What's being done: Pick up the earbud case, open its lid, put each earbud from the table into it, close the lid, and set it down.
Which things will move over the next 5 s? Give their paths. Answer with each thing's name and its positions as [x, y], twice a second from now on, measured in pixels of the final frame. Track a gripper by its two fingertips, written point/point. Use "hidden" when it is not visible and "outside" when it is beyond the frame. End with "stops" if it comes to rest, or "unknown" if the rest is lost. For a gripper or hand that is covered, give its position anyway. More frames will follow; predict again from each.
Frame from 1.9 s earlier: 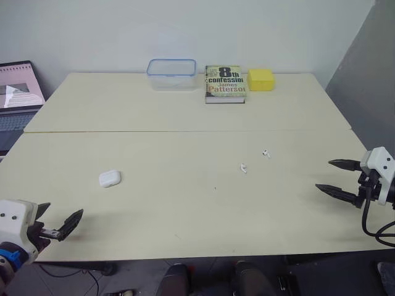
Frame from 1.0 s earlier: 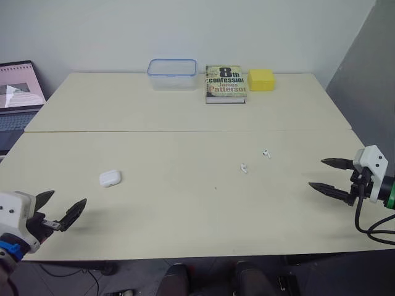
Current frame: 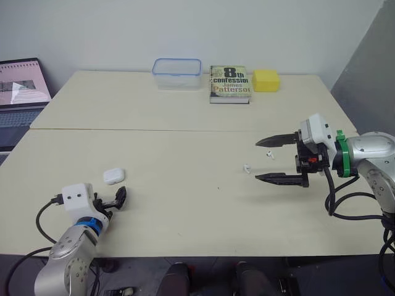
white earbud case: [114, 176] [118, 174] [115, 175] [133, 180] [172, 186] [211, 192] [220, 193] [218, 192] [225, 193] [235, 197] [232, 198]
left gripper: [96, 192]/[124, 186] [101, 177]/[130, 173] [104, 176]/[126, 172] [123, 183]/[144, 181] [168, 181]/[179, 194] [213, 180]/[213, 206] [223, 179]/[221, 209] [223, 176]/[223, 209] [212, 178]/[216, 208] [218, 176]/[224, 204] [225, 180]/[229, 210]
right gripper: [256, 144]/[255, 176] [244, 147]/[247, 181] [243, 149]/[246, 184] [254, 154]/[254, 187] [239, 173]/[237, 197] [224, 192]/[221, 206] [218, 195]/[213, 204] [217, 194]/[212, 202] [226, 193]/[222, 202] [237, 192]/[234, 207] [234, 192]/[232, 207]

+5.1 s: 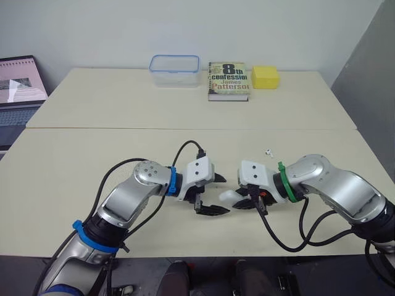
white earbud case: [231, 198] [230, 199] [230, 205] [228, 195] [227, 187] [228, 190] [205, 175] [183, 160] [166, 149] [172, 150] [177, 151]
left gripper: [226, 181]/[230, 211] [227, 192]/[230, 205] [225, 198]/[229, 212] [225, 190]/[229, 202] [224, 185]/[230, 195] [223, 189]/[229, 200] [201, 176]/[209, 183] [179, 163]/[188, 167] [163, 153]/[173, 154] [168, 154]/[179, 156] [174, 155]/[184, 158]
right gripper: [234, 192]/[231, 207] [233, 192]/[230, 207] [228, 188]/[232, 213] [227, 174]/[230, 201] [227, 163]/[229, 190] [230, 158]/[230, 186] [264, 166]/[261, 191] [299, 173]/[291, 196] [320, 177]/[309, 198] [293, 170]/[279, 188] [266, 163]/[248, 178]

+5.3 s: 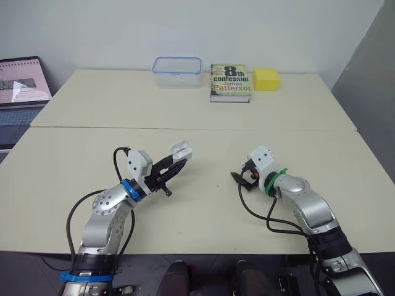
white earbud case: [181, 152] [183, 154] [185, 159] [185, 164] [185, 166] [186, 167] [186, 169] [186, 169] [190, 165] [197, 154] [200, 149]
white earbud: [246, 166] [246, 166] [272, 196] [290, 216] [296, 222] [298, 225] [297, 226] [296, 225] [274, 204] [223, 151] [199, 135]
left gripper: [177, 155]/[187, 158] [180, 157]/[189, 161] [181, 163]/[191, 167] [181, 167]/[191, 171] [181, 168]/[191, 172] [182, 170]/[192, 174] [183, 172]/[192, 176] [183, 172]/[193, 176] [186, 168]/[196, 172] [193, 157]/[204, 161] [197, 151]/[207, 156]
right gripper: [250, 158]/[230, 172] [246, 163]/[237, 169] [268, 192]/[267, 199] [281, 213]/[284, 221] [282, 214]/[290, 230] [289, 211]/[294, 232] [292, 212]/[294, 234] [290, 217]/[291, 232] [270, 200]/[269, 207] [222, 146]/[218, 153] [199, 130]/[194, 136]

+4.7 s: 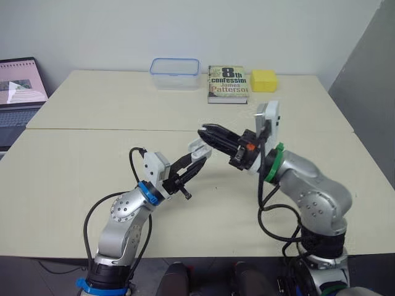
white earbud case: [200, 150] [201, 148] [201, 146] [202, 146] [202, 145] [200, 146] [199, 144] [199, 146] [200, 148] [200, 152] [201, 159]
white earbud: [202, 130] [197, 139] [197, 144] [199, 147] [200, 148] [198, 148] [197, 147] [197, 148] [198, 151] [198, 155] [199, 162]
white earbud: hidden [267, 154] [267, 154] [269, 155] [270, 155] [268, 154] [267, 154] [268, 157] [268, 161] [275, 176] [293, 208]
left gripper: [196, 153]/[207, 157] [197, 150]/[207, 155] [197, 150]/[207, 155] [198, 149]/[209, 154] [198, 148]/[209, 152] [197, 149]/[207, 153] [195, 148]/[206, 151] [195, 149]/[206, 152] [196, 151]/[207, 155] [196, 155]/[207, 159] [197, 162]/[207, 166]
right gripper: [202, 125]/[197, 131] [197, 134]/[191, 139] [197, 138]/[191, 144] [207, 141]/[196, 152] [246, 146]/[232, 161] [320, 168]/[300, 186] [316, 154]/[295, 171] [297, 153]/[281, 166] [279, 158]/[269, 166] [273, 173]/[269, 179] [286, 206]/[287, 213]

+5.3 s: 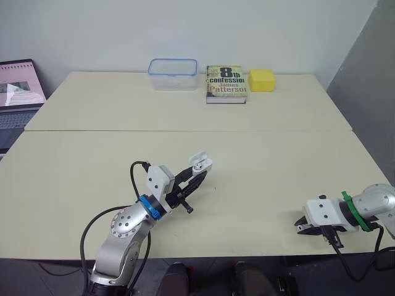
white earbud case: [201, 163] [202, 163] [204, 164] [205, 165] [206, 165] [209, 157] [214, 152] [214, 152] [214, 152] [228, 163] [243, 174]
white earbud: [199, 166] [200, 166] [203, 167] [204, 168] [204, 168] [207, 160] [211, 155] [211, 155] [212, 155] [225, 164] [238, 174]
white earbud: [303, 228] [305, 230] [305, 230] [303, 229] [302, 229] [241, 153] [219, 134] [218, 146] [218, 148] [234, 160] [249, 173]
left gripper: [197, 166]/[207, 171] [198, 166]/[208, 171] [200, 167]/[211, 172] [201, 168]/[212, 172] [202, 168]/[213, 173] [205, 160]/[216, 164] [209, 155]/[220, 160] [209, 154]/[221, 158] [210, 155]/[222, 159] [224, 165]/[234, 171] [237, 175]/[246, 184]
right gripper: [294, 225]/[297, 233] [289, 211]/[299, 238] [295, 208]/[301, 241] [297, 215]/[300, 238] [297, 224]/[297, 232] [239, 147]/[236, 155] [218, 128]/[212, 134] [218, 139]/[212, 146] [218, 141]/[213, 148] [249, 140]/[242, 150] [270, 145]/[264, 155]

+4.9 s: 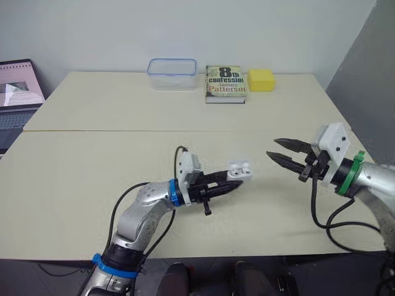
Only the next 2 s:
white earbud case: [239, 172] [255, 183] [255, 191] [238, 192] [230, 189]
white earbud: [235, 172] [249, 183] hidden hidden hidden
white earbud: [246, 170] [262, 184] hidden hidden hidden
left gripper: [235, 173]/[243, 181] [248, 182]/[256, 195] [248, 186]/[256, 199] [236, 191]/[241, 195] [230, 191]/[236, 195]
right gripper: [273, 140]/[266, 152] [257, 165]/[256, 167] [253, 175]/[252, 178] [260, 175]/[260, 177] [260, 182]/[259, 184]

